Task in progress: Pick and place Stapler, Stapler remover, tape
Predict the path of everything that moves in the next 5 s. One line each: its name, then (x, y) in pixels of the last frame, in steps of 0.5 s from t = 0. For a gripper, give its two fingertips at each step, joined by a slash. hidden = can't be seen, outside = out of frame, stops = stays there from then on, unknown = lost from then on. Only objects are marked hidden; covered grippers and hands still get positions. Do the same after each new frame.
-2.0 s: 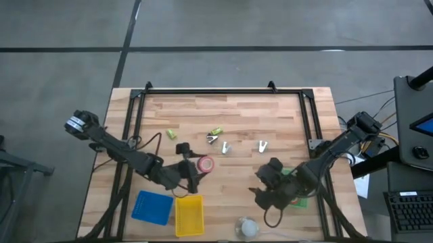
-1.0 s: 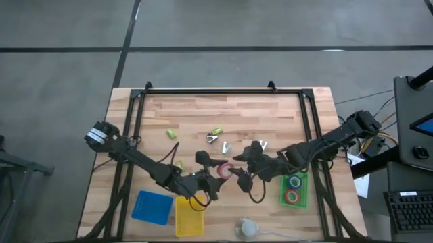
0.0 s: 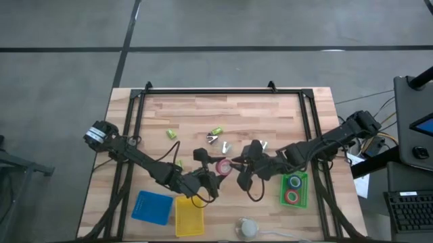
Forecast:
pink tape roll: (224, 167) (225, 167) (225, 167) (225, 167) (240, 166) (257, 173) (273, 183) (290, 192) (293, 194) stops
robot's right gripper: (230, 163)/(232, 160) (229, 161)/(231, 158) (228, 164)/(229, 161) (229, 163)/(229, 162) (239, 161)/(239, 160) (276, 176)/(277, 175) (295, 192)/(296, 191) (299, 193)/(300, 192) (298, 196)/(299, 195) stops

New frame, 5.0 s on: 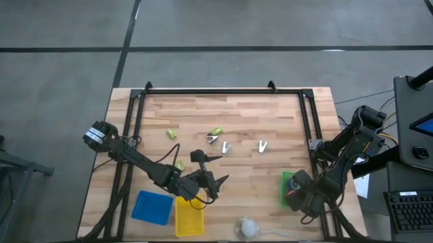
pink tape roll: (293, 194) (294, 191) (296, 188) (296, 186) (296, 186) (296, 188) (296, 189) hidden (298, 190) stops
robot's left gripper: (222, 156)/(228, 175) (222, 156)/(228, 175) (222, 156)/(228, 175) (222, 156)/(228, 174) (221, 156)/(228, 174) (221, 156)/(228, 174) (221, 156)/(228, 174) (213, 152)/(220, 169) (187, 145)/(199, 157) (175, 155)/(188, 163) (177, 164)/(191, 169)
robot's right gripper: (300, 197)/(302, 196) (300, 199)/(301, 198) (304, 188)/(306, 187) (305, 186)/(306, 186) (303, 187)/(305, 186) (302, 189)/(304, 188) (299, 190)/(307, 186) (292, 189)/(299, 185) (277, 179)/(283, 174) (272, 173)/(277, 165) (271, 173)/(275, 164)

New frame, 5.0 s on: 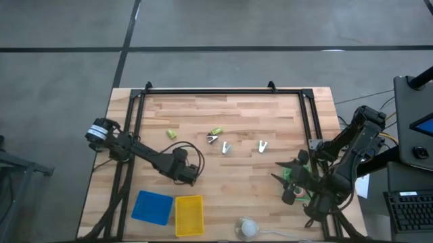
robot's left gripper: (177, 164)/(191, 169) (179, 165)/(190, 169) (183, 163)/(189, 166) (185, 163)/(190, 165) (190, 164)/(194, 166) (202, 189)/(205, 193) (196, 203)/(199, 207) (195, 204)/(198, 208) (194, 201)/(199, 207) (198, 190)/(204, 197) (183, 156)/(191, 160)
robot's right gripper: (271, 173)/(275, 164) (269, 168)/(273, 158) (267, 162)/(271, 153) stops

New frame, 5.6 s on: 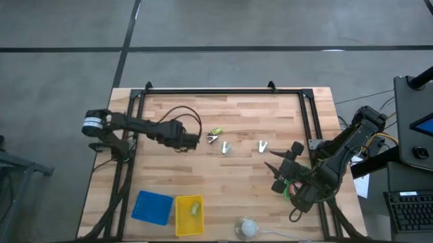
small green stapler: hidden hidden hidden hidden hidden hidden hidden hidden hidden (186, 171) (192, 203)
robot's left gripper: (165, 136)/(173, 140) (162, 130)/(172, 135) (166, 127)/(176, 133) (170, 131)/(179, 142) (165, 126)/(174, 137) (166, 128)/(174, 139) (167, 131)/(175, 141) (169, 133)/(175, 140) (175, 141)/(181, 148) (190, 179)/(193, 187) (193, 202)/(195, 212)

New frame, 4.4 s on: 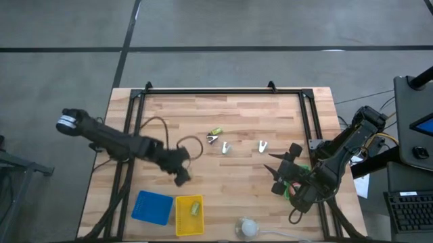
small green stapler: (185, 163) (192, 202) (191, 208) hidden hidden (188, 213) stops
robot's left gripper: (186, 172)/(190, 179) (193, 199)/(195, 209) (186, 210)/(188, 221) (185, 208)/(190, 217) (187, 207)/(193, 219) (203, 181)/(208, 193) (214, 134)/(221, 145) (211, 116)/(218, 125) (214, 120)/(221, 130) (211, 123)/(218, 132) (212, 125)/(217, 133)

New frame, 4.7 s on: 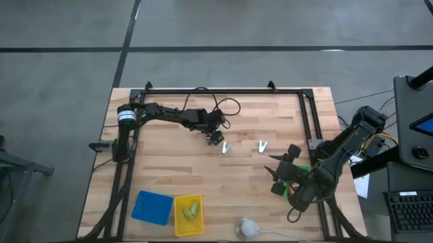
small green stapler: hidden hidden hidden (214, 159) hidden hidden hidden hidden (188, 218) stops
robot's left gripper: (211, 124)/(218, 133) (213, 126)/(217, 132) (216, 130)/(219, 135) (210, 169)/(211, 175) (193, 209)/(194, 215) (189, 213)/(190, 219) (187, 213)/(189, 220) (190, 206)/(194, 216) (193, 207)/(197, 217) (208, 174)/(210, 185) (211, 146)/(214, 156)

